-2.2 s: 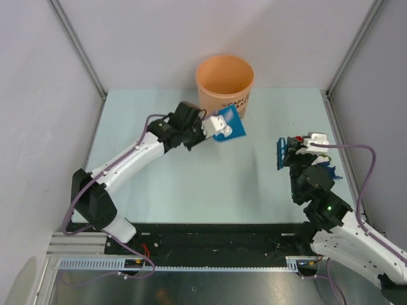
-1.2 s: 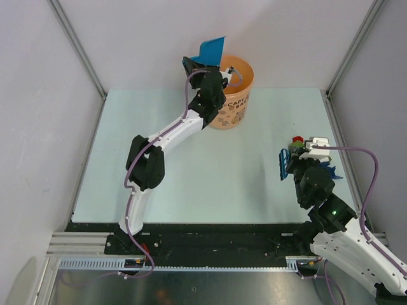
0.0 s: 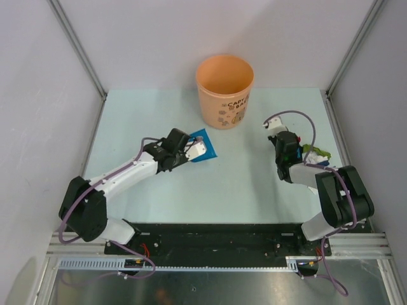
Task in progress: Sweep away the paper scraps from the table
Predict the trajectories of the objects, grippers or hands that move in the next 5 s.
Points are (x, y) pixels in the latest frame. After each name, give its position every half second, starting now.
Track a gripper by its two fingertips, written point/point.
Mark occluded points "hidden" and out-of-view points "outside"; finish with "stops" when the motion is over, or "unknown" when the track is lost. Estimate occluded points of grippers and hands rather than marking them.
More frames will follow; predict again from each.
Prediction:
blue dustpan: (199, 147) (196, 161) (197, 173) (202, 177) (207, 179) (209, 179) (214, 155) (221, 86) (215, 56) (210, 55) (207, 91)
blue hand brush: (296, 154) hidden (252, 169) (243, 173) (231, 177) (224, 175) (241, 165) (265, 164) (269, 167) (270, 170) (272, 169)
red paper scrap: (297, 140) (262, 152) (230, 169) (229, 169) (222, 174) (212, 182) (217, 154) (220, 83) (223, 60) hidden hidden
small green paper scrap: hidden hidden (230, 174) (230, 175) (221, 178) (207, 182) (211, 156) (218, 88) hidden hidden hidden
long green paper scrap: (317, 151) (281, 156) (248, 168) hidden hidden (250, 168) hidden (250, 168) stops
white paper scrap: (316, 158) (307, 158) (301, 158) stops
robot's left gripper: (171, 159)/(171, 159) (170, 170)/(170, 170) (170, 181)/(170, 181) (175, 188)/(175, 188) (180, 186)/(180, 187) (182, 186)/(182, 186) (186, 177)/(186, 177) (191, 103)/(192, 103) (187, 65)/(187, 65) (184, 57)/(184, 57) (167, 74)/(168, 75)
robot's right gripper: (287, 134)/(287, 134) (236, 155)/(236, 154) (242, 150)/(242, 150) (245, 150)/(246, 150) (224, 162)/(224, 162) (218, 163)/(218, 163) (245, 147)/(245, 147) (270, 147)/(271, 147) (275, 150)/(275, 150) (274, 152)/(274, 152) (280, 149)/(281, 149)

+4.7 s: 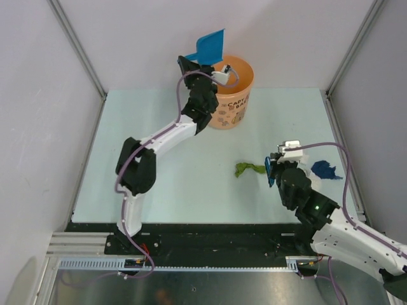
blue dustpan: (208, 50) (206, 121) (207, 154) (209, 175) (213, 168) (221, 152) (221, 80) (214, 52) (208, 36) (197, 47) (197, 135)
blue hand brush: (271, 171) (274, 167) (263, 169) (244, 171) (242, 166) (268, 156) (280, 162) (283, 164) (284, 165) hidden hidden
long green paper scrap: (250, 168) (250, 168) (242, 168) (229, 167) (218, 169) (221, 163) hidden (211, 61) hidden hidden hidden
robot's left gripper: (181, 59)/(181, 59) (174, 117)/(174, 117) (176, 175)/(176, 175) (182, 178)/(182, 178) (184, 179)/(184, 179) (194, 163)/(194, 163) (194, 98)/(194, 99) (184, 62)/(184, 63) (180, 47)/(180, 47) (169, 63)/(170, 63) (169, 147)/(170, 147)
robot's right gripper: (274, 153)/(274, 153) (280, 145)/(281, 145) (269, 150)/(270, 150) (241, 155)/(241, 154) (226, 152)/(227, 152) (276, 140)/(277, 140) (290, 145)/(290, 145) (289, 148)/(290, 148) (288, 148)/(288, 148) (319, 139)/(319, 139) (292, 139)/(293, 139)

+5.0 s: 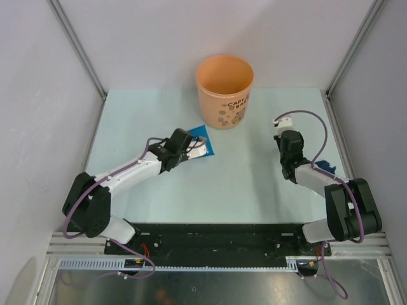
blue dustpan: (197, 144) (196, 164) (201, 174) (206, 176) (208, 175) (215, 168) (224, 102) (215, 49) (214, 45) (212, 51) (204, 88)
blue hand brush: hidden (252, 174) (258, 164) (256, 169) (228, 169) (260, 159) (278, 160) (282, 162) (284, 162) (296, 162) (328, 161)
white paper scrap: hidden hidden (247, 172) (241, 175) (210, 184) (216, 177) (223, 117) hidden (224, 88) hidden hidden
robot's left gripper: (169, 152)/(169, 152) (169, 175)/(169, 175) (174, 182)/(174, 182) (180, 182)/(180, 182) (181, 183)/(181, 183) (188, 185)/(188, 185) (200, 131)/(200, 131) (186, 64)/(186, 64) (186, 52)/(186, 52) (184, 55)/(184, 55) (174, 99)/(174, 99)
robot's right gripper: (289, 140)/(289, 140) (245, 155)/(245, 155) (260, 143)/(261, 143) (254, 153)/(254, 153) (225, 149)/(226, 149) (267, 139)/(267, 139) (287, 141)/(288, 141) (289, 144)/(289, 144) (290, 144)/(291, 144) (304, 143)/(304, 143) (338, 144)/(338, 144)

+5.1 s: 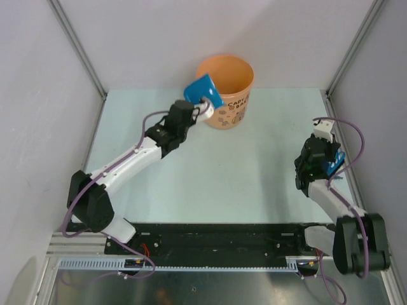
blue dustpan: (203, 93) (196, 135) (194, 158) (200, 170) (204, 176) (205, 176) (204, 172) (197, 173) (194, 173) (203, 170) (215, 136)
blue hand brush: (333, 161) (302, 156) hidden (260, 164) (253, 168) (241, 170) (240, 170) (248, 163) (240, 163) (220, 166) (267, 153)
dark blue paper scrap: (325, 170) (296, 163) (252, 164) (241, 169) (237, 168) (227, 166) (225, 165) (225, 165) (223, 165) (207, 170) (215, 136)
robot's left gripper: (176, 113)/(176, 113) (170, 151)/(170, 151) (168, 170)/(168, 170) (175, 181)/(175, 182) (178, 183)/(178, 184) (178, 174)/(182, 190) (181, 178)/(182, 182) (173, 181)/(173, 181) (169, 178)/(169, 178) (178, 176)/(178, 176) (187, 165)/(187, 165)
robot's right gripper: (339, 144)/(340, 144) (303, 141)/(303, 141) (250, 151)/(250, 151) (269, 141)/(270, 141) (245, 154)/(245, 154) (239, 151)/(239, 151) (239, 151)/(239, 151) (249, 145)/(249, 145) (241, 144)/(242, 144) (217, 149)/(218, 149) (274, 128)/(274, 128)

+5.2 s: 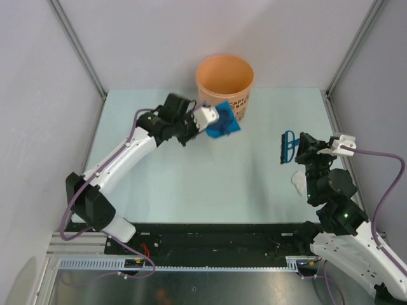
blue dustpan: (221, 121) (216, 58) (217, 51) (218, 52) (211, 75) (202, 132) (202, 182) (210, 184) (213, 178) (224, 149) (223, 82)
blue hand brush: (290, 146) (304, 159) (306, 163) (307, 165) hidden hidden (257, 168) (247, 173) (235, 171) (281, 158) (292, 166)
dark blue paper scrap: (219, 120) (219, 61) hidden hidden hidden hidden hidden hidden hidden hidden hidden
white paper scrap: (301, 182) (301, 182) (301, 182) (301, 182) hidden hidden (245, 174) (236, 175) (216, 175) (222, 149) (217, 86)
robot's left gripper: (194, 136)/(194, 136) (192, 69)/(192, 69) (194, 67)/(194, 67) (195, 60)/(195, 60) (180, 70)/(180, 70) (174, 155)/(174, 155) (176, 186)/(176, 186) (184, 187)/(184, 187) (186, 184)/(187, 184) (198, 162)/(198, 163) (199, 86)/(199, 86)
robot's right gripper: (303, 133)/(304, 133) (316, 145)/(317, 145) (317, 146)/(317, 146) (315, 150)/(315, 150) (315, 160)/(315, 160) (264, 156)/(265, 156) (268, 148)/(269, 148) (241, 159)/(242, 159) (233, 155)/(234, 155) (293, 147)/(293, 147) (302, 154)/(302, 154)

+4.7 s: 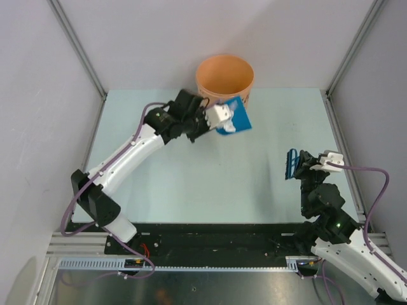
blue dustpan: (231, 116) (215, 49) (217, 53) (206, 48) (189, 82) (181, 145) (180, 156) stops
blue hand brush: (293, 164) (291, 168) (289, 168) (288, 169) (286, 170) (281, 171) (272, 168) hidden hidden (177, 158) (177, 158)
white paper scrap: (228, 123) (208, 52) (230, 73) hidden hidden hidden hidden hidden hidden hidden hidden
robot's left gripper: (202, 131)/(202, 132) (191, 70)/(191, 70) (191, 60)/(191, 60) (179, 59)/(179, 59) (165, 107)/(165, 107) (159, 162)/(159, 162) (155, 164)/(166, 177) (145, 140)/(163, 150) (136, 146)/(155, 153) stops
robot's right gripper: (303, 151)/(304, 151) (300, 154)/(300, 154) (297, 154)/(298, 154) (296, 154)/(297, 154) (292, 155)/(293, 155) (287, 155)/(288, 155) (276, 155)/(277, 155) (209, 155)/(209, 155) (169, 156)/(169, 156) (162, 173)/(164, 165) (154, 196)/(153, 171)

